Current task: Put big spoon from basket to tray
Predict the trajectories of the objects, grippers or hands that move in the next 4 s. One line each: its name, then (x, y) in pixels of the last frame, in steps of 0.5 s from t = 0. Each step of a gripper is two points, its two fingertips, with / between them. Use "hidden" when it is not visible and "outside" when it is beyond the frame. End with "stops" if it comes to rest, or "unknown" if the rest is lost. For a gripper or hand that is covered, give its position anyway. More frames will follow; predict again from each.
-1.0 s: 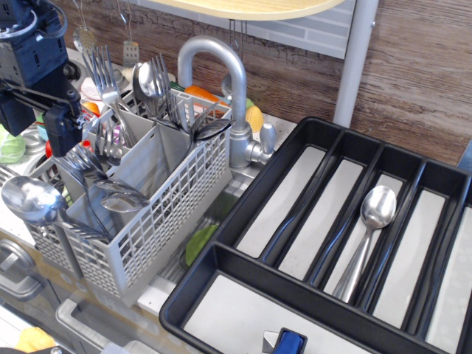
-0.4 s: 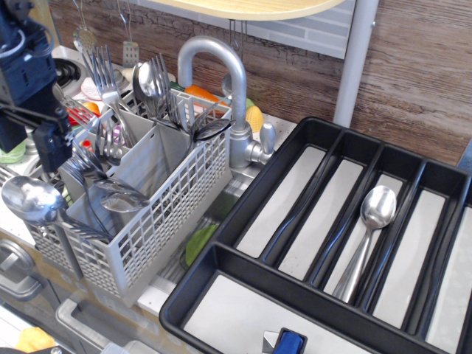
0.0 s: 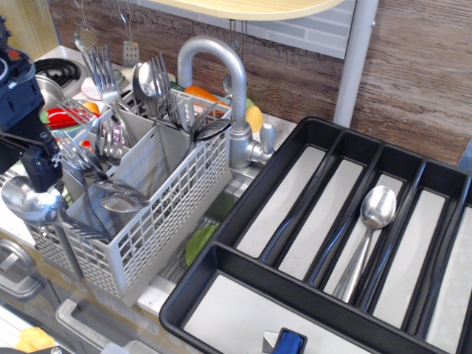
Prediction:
big silver spoon: (58, 216) (58, 219) (66, 223) (75, 150) (107, 94) (229, 135) (344, 184) (399, 183) (367, 196)
silver fork: (83, 190) (83, 190) (86, 192) (153, 224) (194, 243) stops
black robot gripper: (1, 170)/(46, 188) (26, 197)/(40, 203) (41, 206)/(50, 209) (86, 100)/(100, 103) (158, 10)/(174, 12) (253, 54)/(271, 50) (355, 119)/(370, 111) (423, 126)/(436, 118) (386, 147)/(398, 139)

